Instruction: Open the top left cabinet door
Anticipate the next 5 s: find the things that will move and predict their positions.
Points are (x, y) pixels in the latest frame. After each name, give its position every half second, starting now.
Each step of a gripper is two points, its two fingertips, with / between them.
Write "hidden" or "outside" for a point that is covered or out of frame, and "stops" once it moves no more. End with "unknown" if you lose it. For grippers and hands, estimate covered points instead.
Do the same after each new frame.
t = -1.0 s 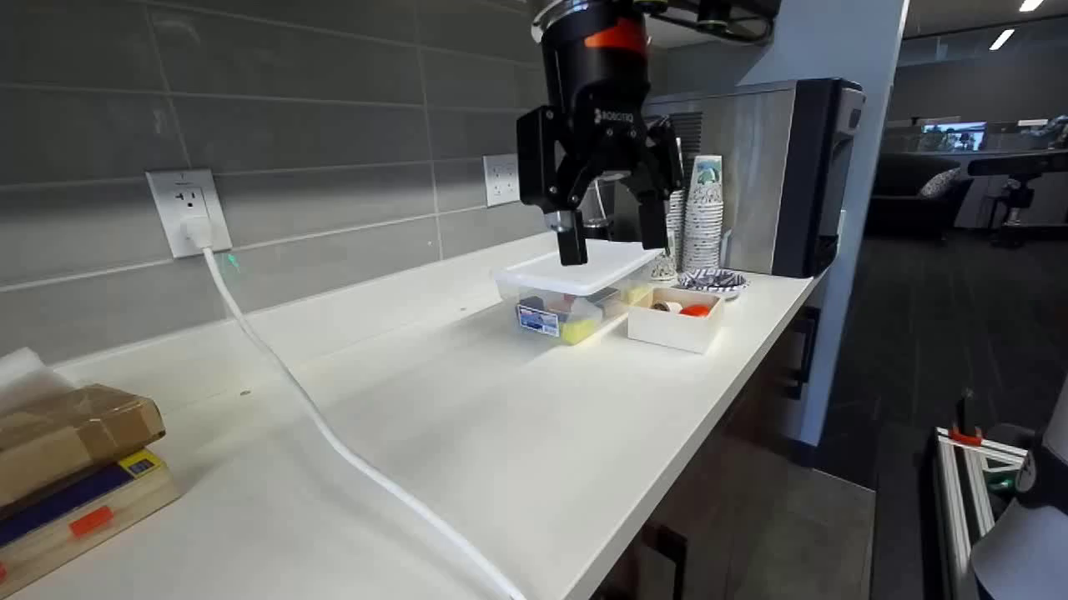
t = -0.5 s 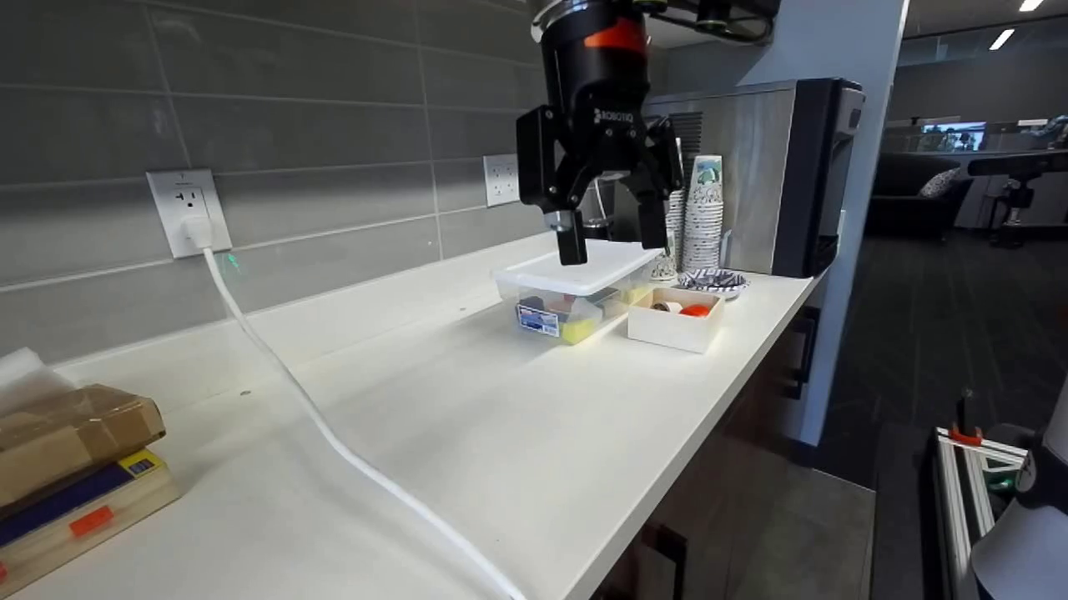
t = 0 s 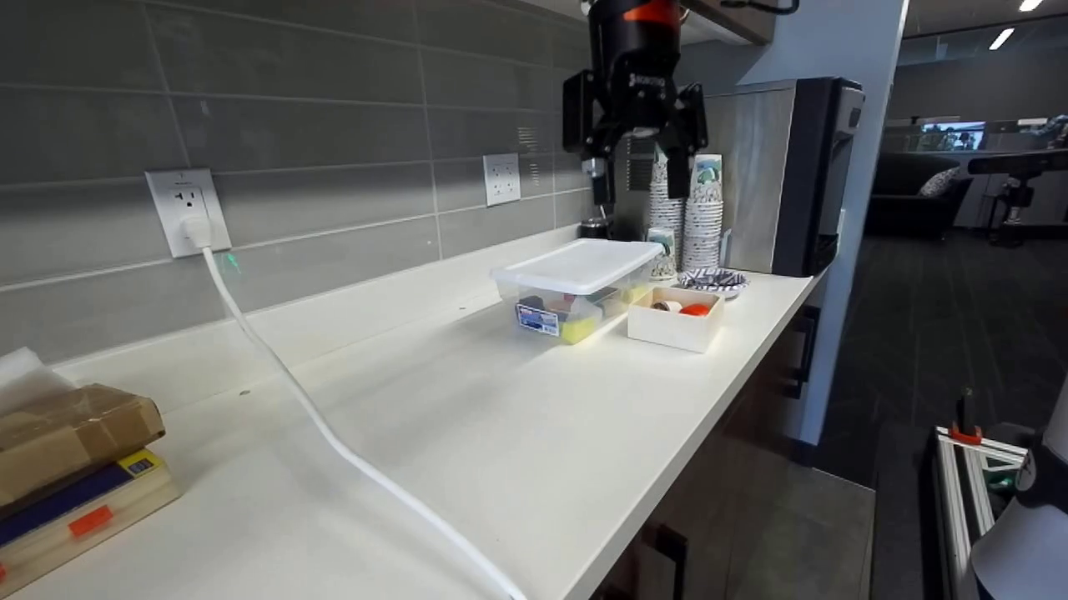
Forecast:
gripper: (676, 201)/(610, 208) (764, 106)/(706, 104) outside outside outside outside outside outside outside outside outside

